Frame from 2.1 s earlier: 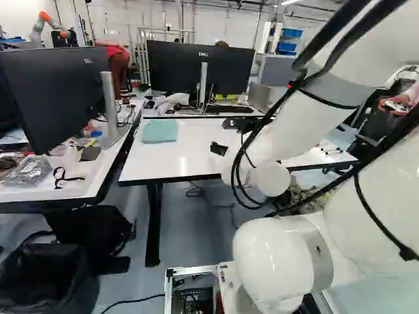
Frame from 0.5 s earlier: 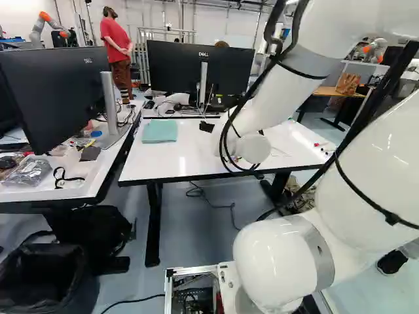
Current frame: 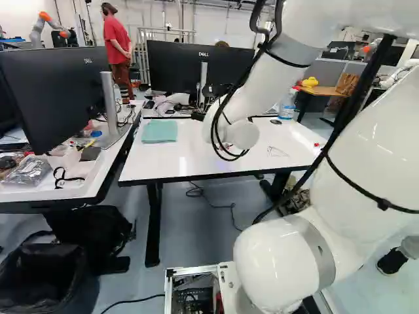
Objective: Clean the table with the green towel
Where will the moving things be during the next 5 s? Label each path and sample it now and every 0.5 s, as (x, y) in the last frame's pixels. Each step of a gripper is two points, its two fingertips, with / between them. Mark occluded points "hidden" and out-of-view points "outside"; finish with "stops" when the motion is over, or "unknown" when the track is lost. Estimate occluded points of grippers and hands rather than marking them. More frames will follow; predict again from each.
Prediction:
green towel: (160, 131) (160, 131) (160, 131) (160, 131) (160, 131) (160, 131) (160, 131) (160, 131) (161, 130) (164, 128) (172, 124)
robot's right gripper: (195, 112)/(222, 111) (186, 109)/(212, 107) (177, 106)/(202, 105) (169, 110)/(193, 108) (162, 118)/(185, 115) (156, 127)/(179, 123) (151, 134)/(174, 130) (154, 134)/(170, 131) (160, 133)/(164, 132) (164, 129)/(168, 128) (173, 122)/(176, 122)

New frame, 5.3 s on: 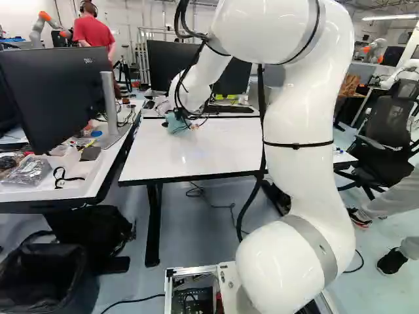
green towel: (177, 122) (187, 118) (196, 118) (204, 117) (212, 117) (219, 118) (221, 120) (220, 124) (220, 127) stops
robot's right gripper: (178, 119)/(181, 118) (186, 114)/(190, 114) (195, 114)/(199, 114) (204, 114)/(208, 114) (212, 114)/(216, 114) (221, 114)/(224, 114) (221, 116)/(225, 116) (221, 120)/(225, 120) (221, 124)/(225, 124) (221, 128)/(224, 128) (220, 132)/(224, 132)

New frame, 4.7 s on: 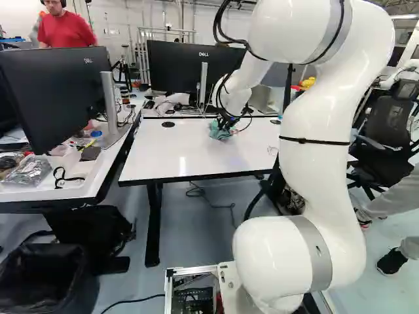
green towel: (221, 130) (221, 131) (219, 128) (217, 124) (220, 124) (227, 124) (234, 124) (241, 125) (245, 126) (241, 128) (235, 130)
robot's right gripper: (220, 130)/(224, 131) (220, 132)/(224, 132) (218, 129)/(221, 129) (216, 126)/(219, 126) (220, 124)/(223, 124) (227, 125)/(231, 125) (235, 125)/(238, 125) (242, 125)/(246, 126) (247, 127)/(250, 128) (241, 129)/(245, 129) (234, 130)/(238, 130)

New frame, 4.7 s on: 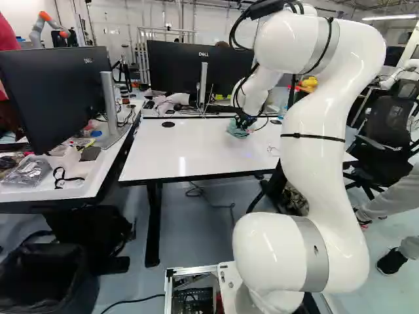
green towel: (238, 129) (232, 130) (229, 128) (225, 126) (225, 124) (230, 123) (235, 123) (241, 123) (243, 124) (238, 127) (234, 129)
robot's right gripper: (238, 129)/(242, 130) (232, 131)/(235, 131) (224, 132)/(228, 132) (220, 128)/(223, 128) (223, 126)/(227, 126) (229, 124)/(233, 124) (235, 122)/(238, 122) (242, 122)/(246, 123) (244, 125)/(247, 125) (239, 127)/(243, 127) (235, 130)/(238, 130)

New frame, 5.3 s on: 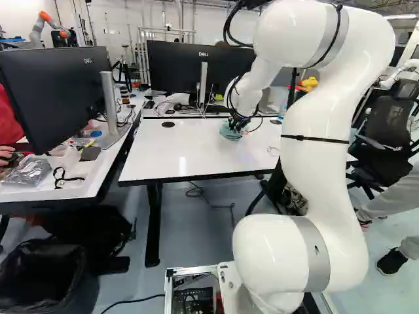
green towel: (231, 130) (226, 131) (223, 132) (222, 132) (226, 133) (232, 138) (236, 142) (238, 141) (241, 136) (247, 128) (254, 127)
robot's right gripper: (232, 131)/(235, 132) (225, 133)/(229, 133) (222, 133)/(226, 133) (222, 128)/(226, 128) (225, 130)/(229, 130) (231, 134)/(235, 135) (237, 139)/(242, 139) (237, 139)/(242, 139) (241, 133)/(245, 133) (247, 124)/(252, 125) (254, 122)/(259, 123)

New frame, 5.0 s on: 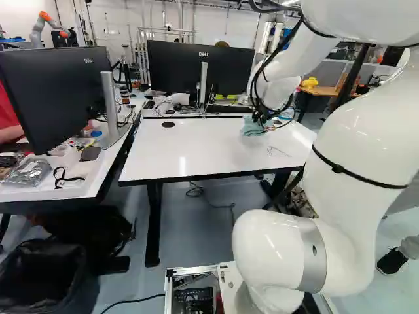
green towel: (254, 127) (261, 128) (265, 132) (267, 138) (268, 143) (268, 147) (268, 149) (268, 150) (268, 151) (274, 151) (281, 151)
robot's right gripper: (254, 122)/(259, 123) (261, 123)/(265, 124) (266, 128)/(270, 129) (267, 133)/(272, 134) (267, 139)/(272, 140) (266, 144)/(271, 145) (266, 148)/(270, 149) (265, 150)/(270, 151) (264, 153)/(269, 154) (270, 154)/(274, 155) (279, 154)/(284, 155)

